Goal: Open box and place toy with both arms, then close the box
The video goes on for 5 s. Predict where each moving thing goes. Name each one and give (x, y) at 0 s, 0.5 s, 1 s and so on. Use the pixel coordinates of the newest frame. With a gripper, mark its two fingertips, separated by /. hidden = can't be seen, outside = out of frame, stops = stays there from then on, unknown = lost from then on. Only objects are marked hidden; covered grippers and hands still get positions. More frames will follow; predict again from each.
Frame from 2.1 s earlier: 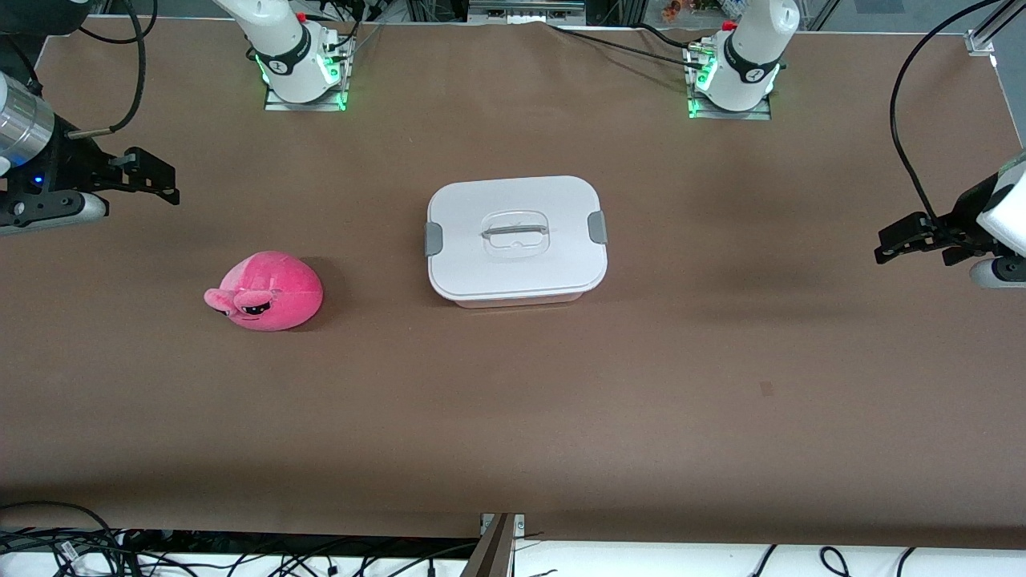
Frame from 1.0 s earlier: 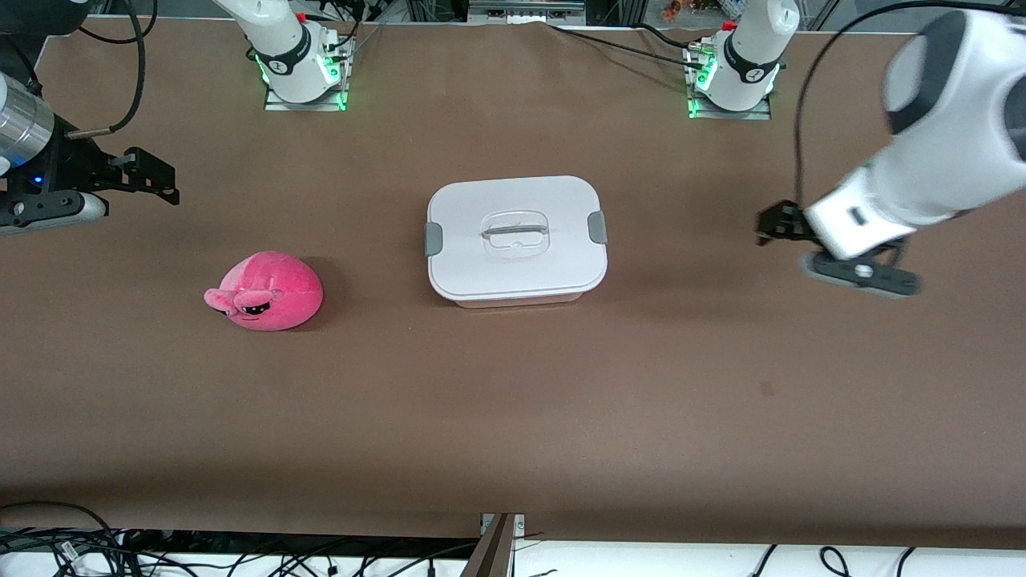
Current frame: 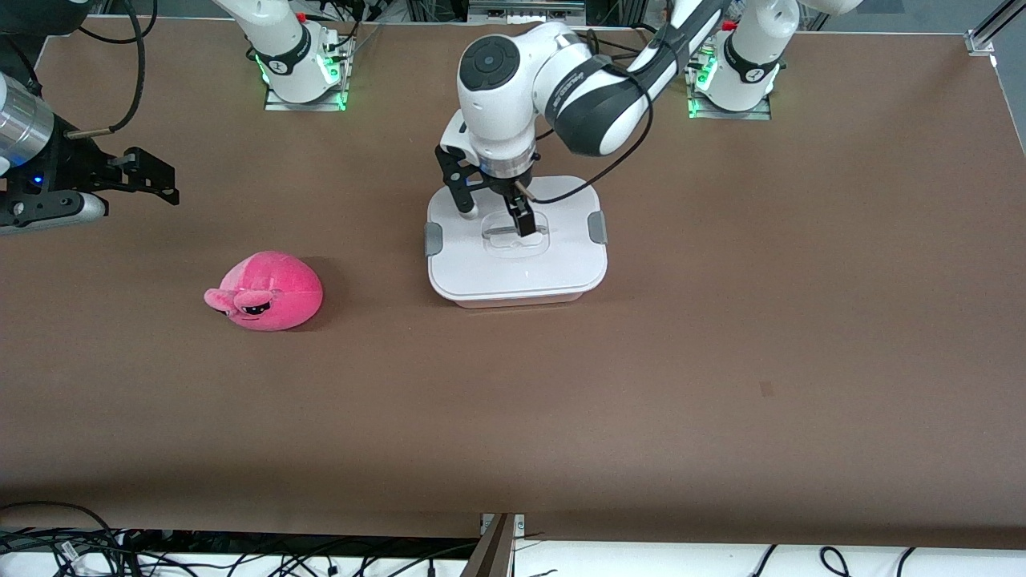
white box lid with handle: (516, 236) (516, 236) (516, 235) (516, 233) (527, 228) (637, 256) (746, 283) (853, 309) (862, 307) (870, 306) (875, 305)
pink plush toy: (268, 290) (268, 290) (268, 290) (268, 290) (268, 290) (268, 290) (268, 290) (269, 290) (296, 283) (324, 276) (359, 269)
robot's left gripper: (506, 191)/(525, 231) (508, 204)/(514, 246) (512, 212)/(517, 244) (515, 224)/(516, 227) (519, 211)/(520, 215) (593, 228)/(595, 231) (767, 287)/(769, 291) (873, 300)/(875, 304) (890, 296)/(891, 300) stops
robot's right gripper: (108, 209)/(173, 199) (108, 209)/(173, 199) (106, 214)/(172, 205) (143, 251)/(202, 243) (198, 278)/(248, 269) (218, 274)/(265, 266) (225, 283)/(270, 276) (239, 287)/(268, 282) (241, 289)/(245, 287) (267, 281)/(270, 278) (368, 237)/(369, 233)

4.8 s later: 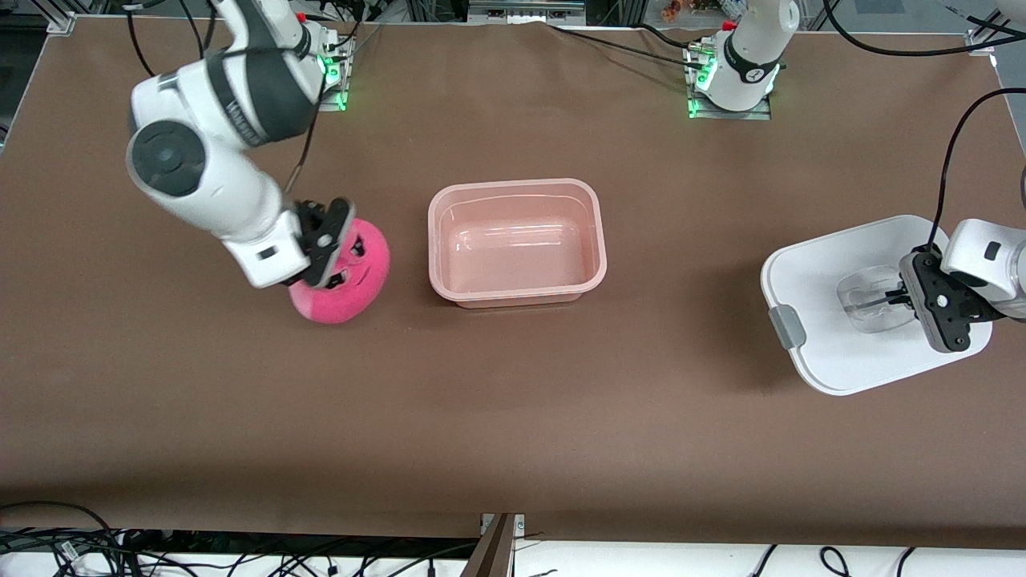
white box lid with handle: (875, 305) (875, 305) (875, 305) (875, 305) (875, 305) (873, 305) (853, 305) (790, 303) (664, 281) (591, 259) (528, 239)
pink plush toy: (340, 272) (386, 264) (432, 255) (479, 246) (490, 250) (506, 252) (524, 252) (529, 252) (529, 252) hidden hidden
robot's left gripper: (894, 296)/(896, 300) (894, 296)/(896, 300) (895, 296)/(896, 300) (895, 296)/(896, 300) (895, 296)/(896, 300) (894, 296)/(896, 300) (872, 297)/(873, 302) (809, 297)/(809, 302) (669, 275)/(669, 279) (563, 234)/(563, 238) (518, 226)/(519, 229)
robot's right gripper: (320, 261)/(321, 257) (440, 207)/(440, 203) (469, 210)/(468, 206) (479, 228)/(478, 224) (484, 246)/(484, 243) (517, 272)/(521, 240) (514, 270)/(525, 227) (362, 260)/(398, 214) (171, 262)/(230, 229) (126, 167)/(192, 159) (105, 170)/(171, 168)

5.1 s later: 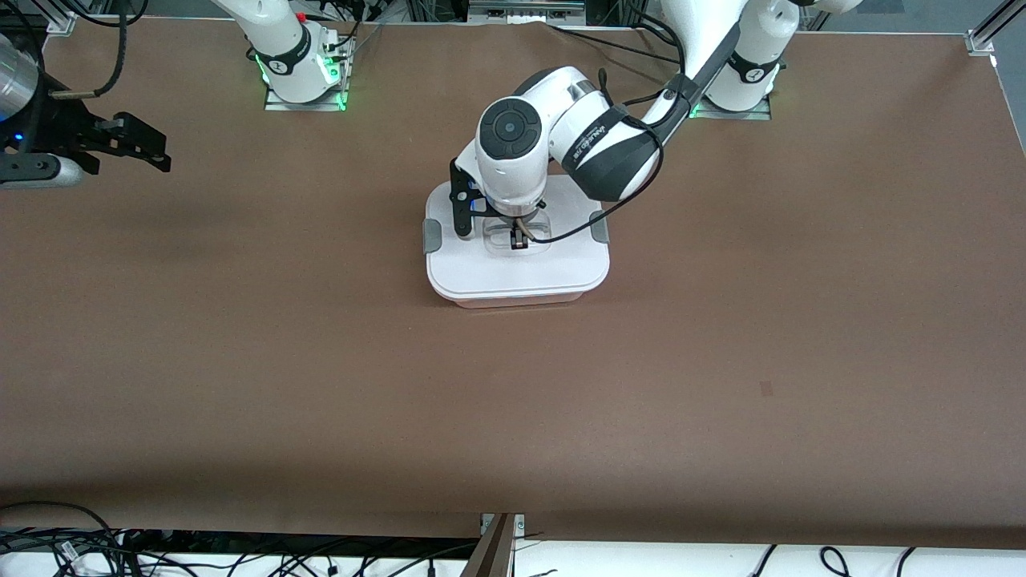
robot's left gripper: (517, 226)/(518, 229) (518, 227)/(519, 231) (520, 230)/(521, 233) (518, 228)/(519, 231) (515, 227)/(515, 231) (515, 229)/(515, 232) (516, 230)/(516, 233) (518, 230)/(518, 234) (524, 217)/(527, 249) (550, 231)/(563, 278) (676, 301)/(712, 347)

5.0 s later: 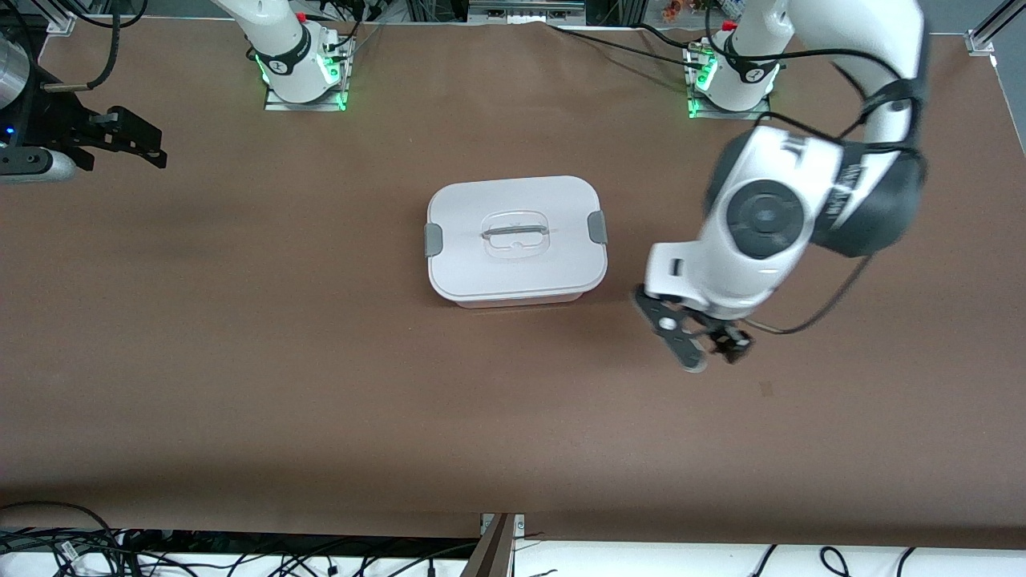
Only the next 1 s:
robot's left gripper: (678, 302)/(714, 347) (811, 307)/(877, 341) (884, 269)/(958, 284)

